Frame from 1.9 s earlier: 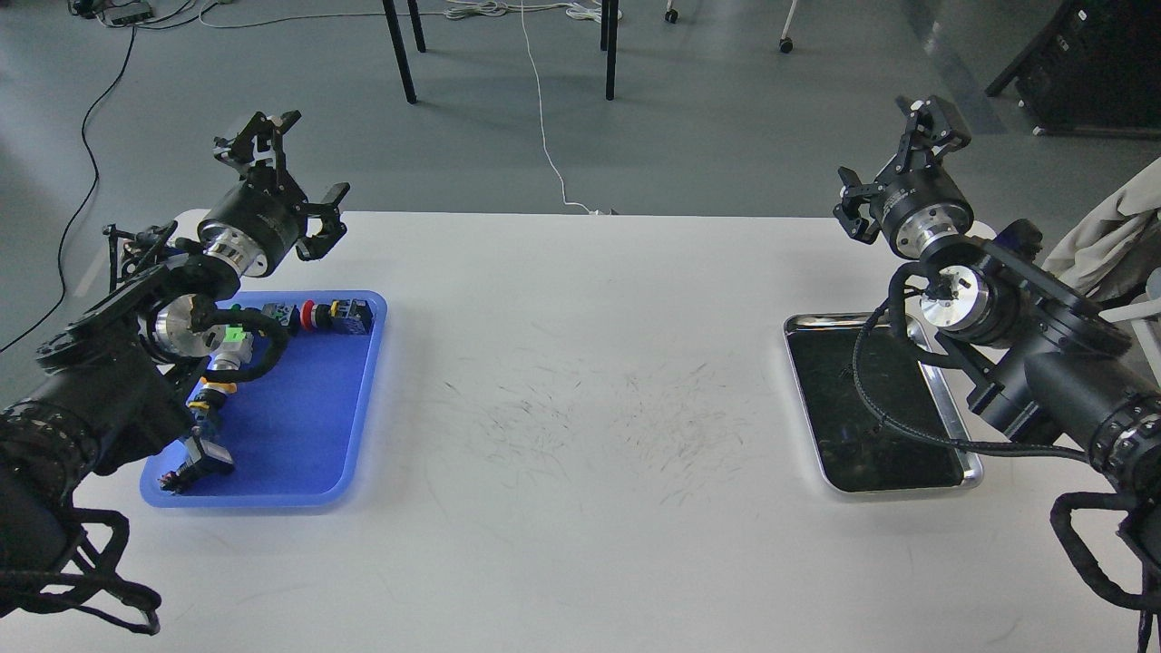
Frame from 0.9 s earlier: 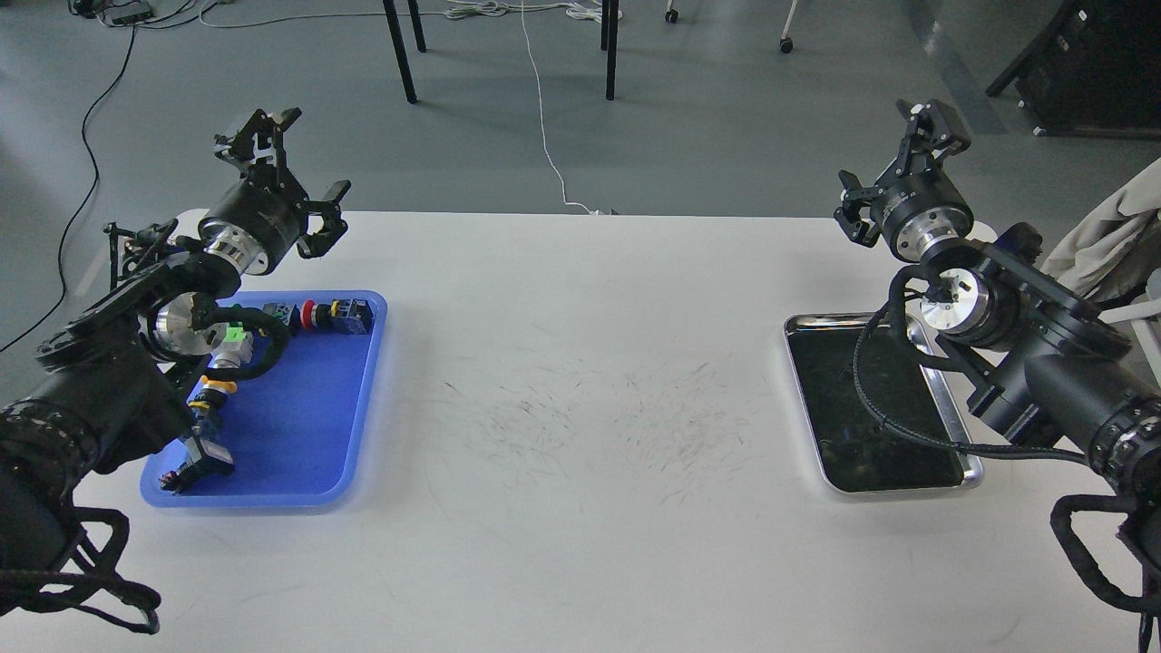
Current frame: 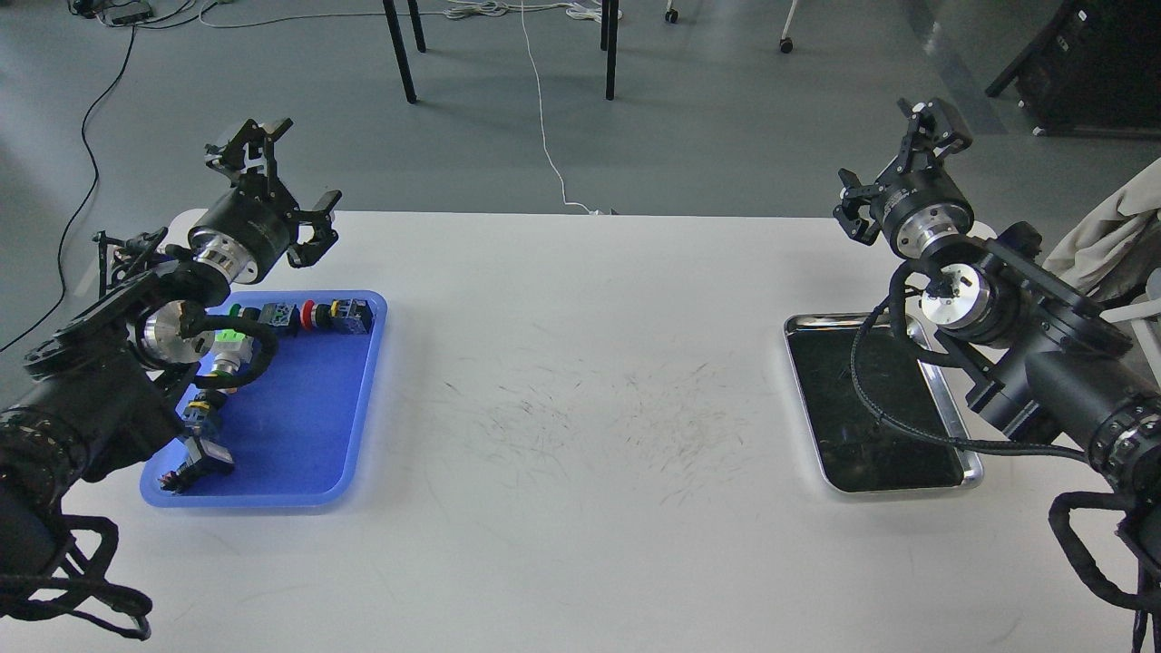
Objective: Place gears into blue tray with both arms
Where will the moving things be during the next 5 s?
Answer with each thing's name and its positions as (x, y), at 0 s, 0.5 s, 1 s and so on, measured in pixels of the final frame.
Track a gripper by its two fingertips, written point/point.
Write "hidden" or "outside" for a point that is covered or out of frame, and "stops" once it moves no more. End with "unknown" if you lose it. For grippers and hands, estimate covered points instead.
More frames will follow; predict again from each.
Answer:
robot's right gripper: (901, 103)/(846, 167) (897, 103)/(843, 167) (900, 96)/(845, 161) (950, 42)/(911, 122) (891, 100)/(921, 154) (859, 199)/(916, 203) (904, 306)/(959, 269) (857, 361)/(891, 315) (847, 381)/(872, 346) (839, 381)/(859, 351) (846, 375)/(858, 357)

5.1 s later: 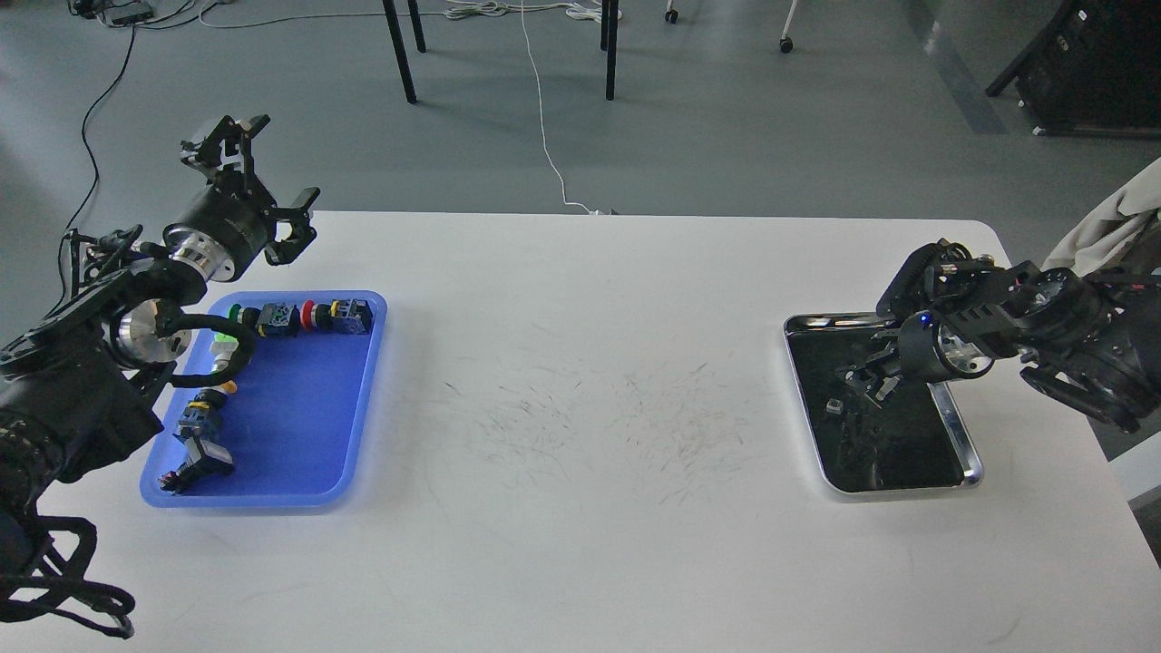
robot's left gripper: (259, 125)/(309, 189) (258, 125)/(307, 190) (257, 125)/(307, 190) (254, 125)/(304, 189) (248, 132)/(297, 197) (252, 135)/(301, 199) (245, 134)/(295, 198) (245, 148)/(294, 211) (240, 146)/(289, 209) stops
robot's right gripper: (846, 375)/(858, 358) (853, 367)/(854, 366) (850, 368)/(851, 368) (831, 321)/(832, 320) (824, 351)/(862, 309) (848, 365)/(892, 329) (825, 369)/(861, 337) (825, 363)/(852, 340) (829, 372)/(851, 351) (843, 363)/(850, 356) (831, 348)/(835, 343)

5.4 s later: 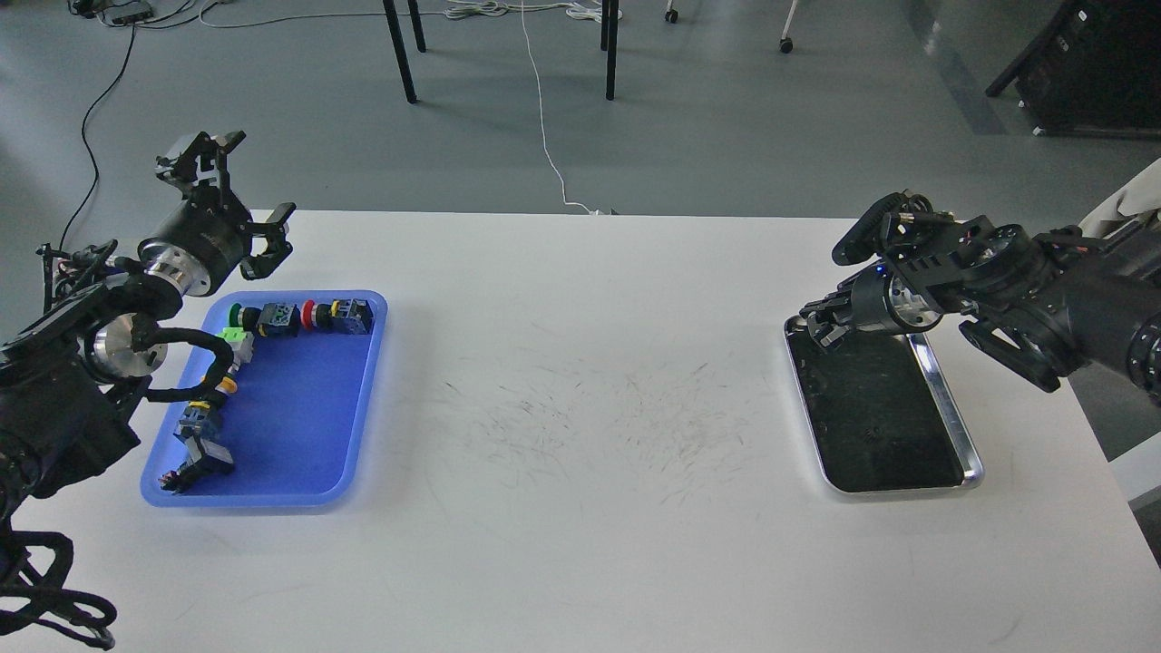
robot's left gripper: (235, 141)/(284, 204) (232, 141)/(282, 205) (232, 144)/(281, 208) (223, 144)/(273, 208) (215, 149)/(265, 213) (215, 149)/(265, 213) (216, 151)/(266, 214) (216, 155)/(266, 218) (215, 160)/(265, 222) stops
robot's right gripper: (809, 320)/(812, 315) (792, 321)/(830, 283) (836, 312)/(883, 279) (892, 358)/(937, 328) (863, 366)/(904, 334) (889, 367)/(931, 335) (900, 367)/(938, 336) (889, 378)/(923, 349) (892, 382)/(915, 361) (894, 383)/(912, 366) (898, 381)/(908, 371)

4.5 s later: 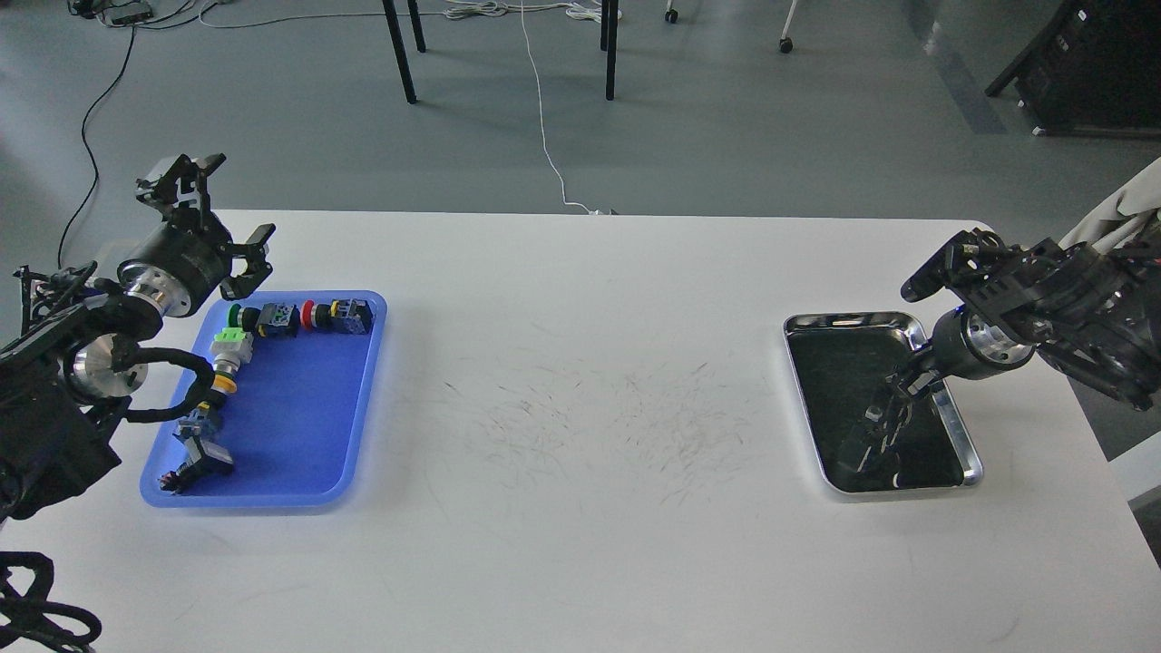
small black gear: (876, 408) (876, 408) (873, 402) (812, 267) (645, 222) (613, 243) (556, 334) (532, 408) (534, 437) (538, 451) (542, 455)
robot's left gripper: (215, 163)/(264, 226) (215, 165)/(264, 227) (215, 166)/(264, 228) (198, 162)/(249, 225) (158, 153)/(211, 217) (153, 152)/(206, 217) (152, 155)/(206, 219) (121, 154)/(176, 220) (109, 156)/(165, 222) (97, 155)/(154, 222) (84, 159)/(142, 226)
robot's right gripper: (894, 383)/(912, 366) (898, 381)/(907, 372) (895, 374)/(897, 373) (826, 264)/(826, 263) (638, 223)/(638, 222) (621, 244)/(622, 243) (560, 336)/(561, 335) (535, 412)/(535, 411) (538, 445)/(538, 443) (537, 463)/(543, 432) (502, 384)/(526, 331)

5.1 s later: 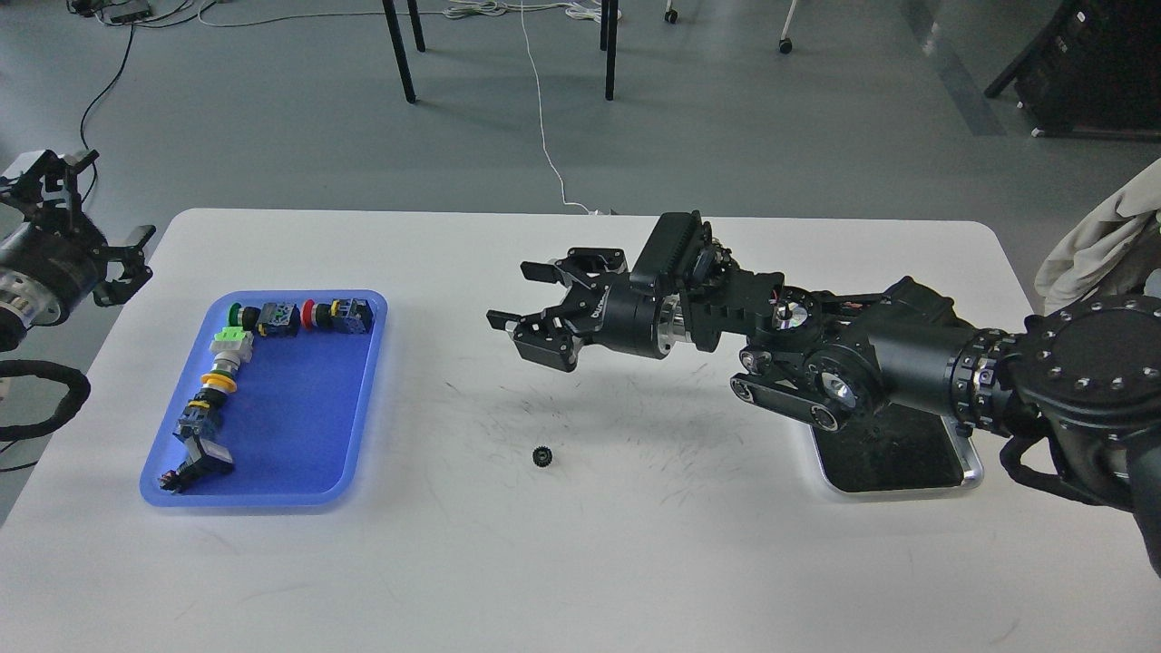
robot's left gripper: (84, 159)/(141, 227) (155, 185)/(198, 252) (263, 171)/(273, 242) (280, 177)/(261, 243) (315, 220)/(267, 258) (321, 182)/(264, 213) (421, 237)/(356, 224) (508, 251)/(457, 225) (527, 388)/(492, 319) (550, 413)/(515, 351) (550, 457)/(518, 400)
robot's right gripper: (494, 335)/(526, 285) (541, 171)/(594, 146) (751, 73)/(797, 95) (892, 55)/(909, 111) (968, 104)/(966, 168) (990, 121)/(975, 187) (979, 128)/(960, 193) (982, 148)/(955, 213) (995, 141)/(952, 207) (998, 108)/(956, 178) (998, 91)/(960, 163)

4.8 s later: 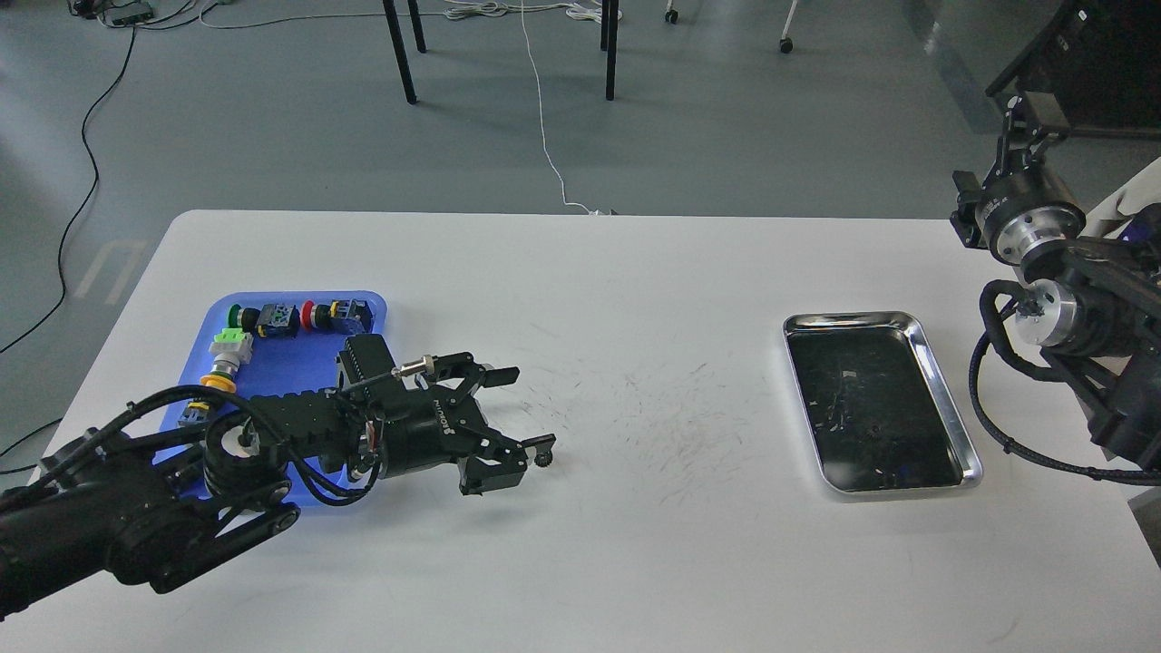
small black gear: (542, 455) (542, 455) (542, 455) (542, 455) (542, 455) (542, 455) (542, 455) (541, 454) (510, 438) (433, 402) (346, 361)
robot's left gripper: (552, 438)/(518, 378) (558, 471)/(528, 420) (565, 474)/(542, 434) (561, 474)/(538, 435) (556, 468)/(533, 432) (556, 478)/(534, 443) (554, 472)/(540, 448) (540, 464)/(536, 458) (515, 448)/(512, 442) (427, 334)/(424, 329) (339, 346)/(335, 341)
robot's right gripper: (1002, 96)/(961, 167) (994, 92)/(956, 164) (1001, 84)/(963, 157) (999, 80)/(960, 153) (998, 77)/(959, 150) (996, 77)/(959, 150) (999, 73)/(961, 147) (993, 71)/(956, 145) (990, 81)/(953, 153) (977, 85)/(944, 157) (978, 82)/(946, 154)

